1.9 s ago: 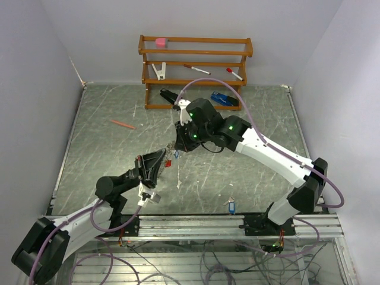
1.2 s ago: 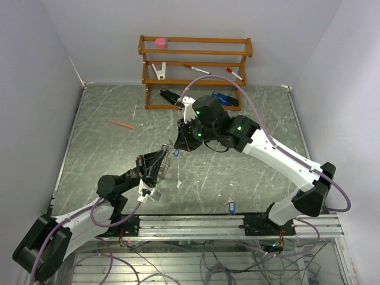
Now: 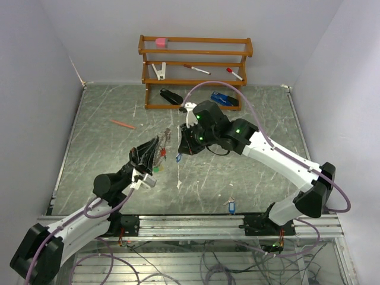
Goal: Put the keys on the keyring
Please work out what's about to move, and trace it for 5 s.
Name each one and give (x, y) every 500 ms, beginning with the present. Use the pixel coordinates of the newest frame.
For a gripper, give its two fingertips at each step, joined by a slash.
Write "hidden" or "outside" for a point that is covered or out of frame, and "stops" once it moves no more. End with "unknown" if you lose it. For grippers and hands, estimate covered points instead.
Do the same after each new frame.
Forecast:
large metal keyring with red and green tags: (162, 147) (167, 153) (166, 155) (165, 157) (168, 157) (169, 156) (169, 156) (169, 157) (169, 158) (169, 159) (166, 162)
key with blue tag: (179, 157) (179, 152) (174, 145) (173, 147) (173, 147) (174, 148) (175, 150) (174, 152) stops
robot's left gripper: (159, 137)/(159, 137) (160, 138)/(160, 138) (164, 143)/(164, 143) (165, 144)/(165, 144) stops
robot's right gripper: (179, 150)/(180, 150) (180, 145)/(180, 145) (174, 137)/(175, 137) (173, 140)/(174, 140) (172, 140)/(173, 140) (172, 143)/(173, 143) (172, 145)/(173, 144) stops

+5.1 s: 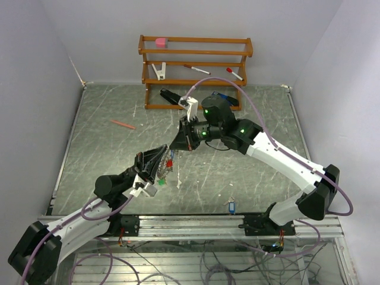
large metal keyring with red and green tags: (166, 163) (167, 159) (167, 160) (168, 160) (169, 161) (167, 162) (166, 163) (167, 160) (167, 160) (171, 160) (173, 160)

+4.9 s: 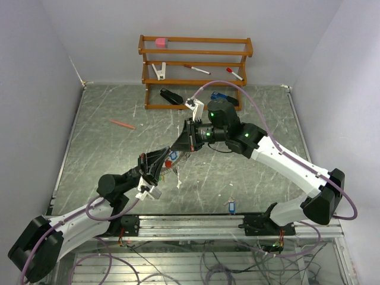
robot's left gripper: (170, 148)/(170, 148) (169, 148)/(170, 148) (167, 143)/(170, 147) (170, 146)/(171, 146) (170, 145)/(170, 145) (171, 145)/(171, 145) (170, 144)/(171, 146) (166, 143)/(168, 149) (164, 142)/(166, 145) (169, 148)/(170, 151) (170, 151)/(170, 152)

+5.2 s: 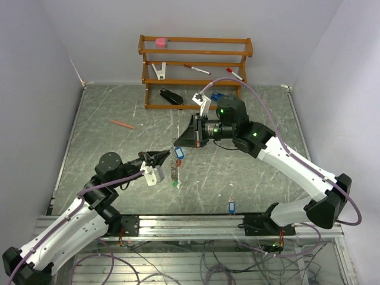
large metal keyring with red and green tags: (175, 161) (177, 165) (179, 171) (177, 172) (176, 171) (175, 171) (175, 171) (176, 170) (176, 169) (177, 169) (176, 165)
key with blue tag: (179, 153) (181, 155) (183, 160) (182, 160) (182, 160) (182, 160) (182, 160) (182, 159) (183, 159) (183, 158) (182, 155)
robot's left gripper: (169, 150)/(169, 151) (170, 145)/(173, 155) (173, 150)/(175, 155) (175, 152)/(176, 157) (174, 154)/(175, 159) (175, 153)/(175, 157) (175, 152)/(176, 159) (176, 153)/(177, 156) (177, 155)/(177, 155) (176, 154)/(176, 154) (176, 151)/(176, 151)
robot's right gripper: (175, 143)/(175, 143) (177, 145)/(178, 145) (179, 151)/(179, 151) (179, 151)/(179, 151) (179, 151)/(179, 151) (179, 151)/(179, 151) (179, 151)/(179, 151) (178, 151)/(179, 151) (178, 151)/(179, 151) (178, 150)/(178, 150) (178, 148)/(179, 147)

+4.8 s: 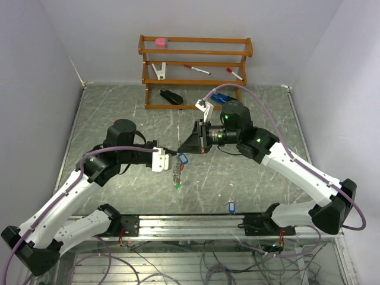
large metal keyring with red and green tags: (177, 169) (175, 161) (173, 155) (171, 149) (170, 148) (171, 148) (177, 147) (175, 150) (176, 151) (180, 150) (178, 149)
key with blue tag: (183, 158) (182, 152) (182, 146) (183, 141) hidden hidden hidden (182, 133) stops
robot's left gripper: (176, 153)/(176, 153) (175, 146)/(175, 146) (174, 139)/(174, 139) (173, 138)/(173, 138) (173, 135)/(173, 135) (173, 130)/(173, 130) (173, 127)/(174, 131) (171, 130)/(172, 133) (171, 129)/(172, 133) (176, 132)/(178, 137) (176, 134)/(176, 134)
robot's right gripper: (178, 150)/(179, 150) (178, 145)/(179, 145) (176, 139)/(177, 140) (178, 136)/(179, 137) (175, 134)/(176, 134) (175, 128)/(176, 128) (178, 125)/(178, 125) (178, 129)/(179, 129) stops

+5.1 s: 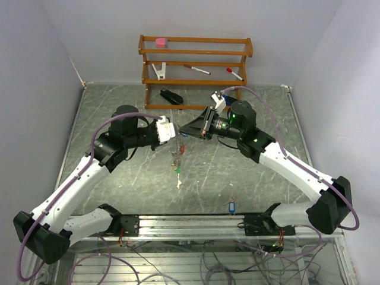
large metal keyring with red and green tags: (177, 150) (176, 149) (177, 153) (177, 154) (177, 151) (171, 153) (170, 148) (169, 148) (172, 153) stops
key with blue tag: (184, 134) (184, 135) (185, 136) (184, 137) (182, 139) hidden hidden hidden (177, 141) stops
robot's left gripper: (176, 134)/(176, 134) (177, 135)/(177, 135) (177, 136)/(177, 137) (178, 137)/(178, 137) (176, 135)/(176, 135) (172, 136)/(172, 136) (171, 132)/(170, 133) (167, 124)/(168, 131) (166, 126)/(168, 132) (174, 135)/(175, 140) (167, 131)/(169, 135)
robot's right gripper: (180, 129)/(180, 129) (180, 129)/(181, 129) (180, 130)/(181, 131) (181, 132)/(181, 132) (181, 132)/(181, 133) (174, 133)/(175, 134) (172, 130)/(173, 130) (172, 128)/(173, 129) (175, 130)/(175, 130) (175, 133)/(175, 133) (175, 134)/(175, 134)

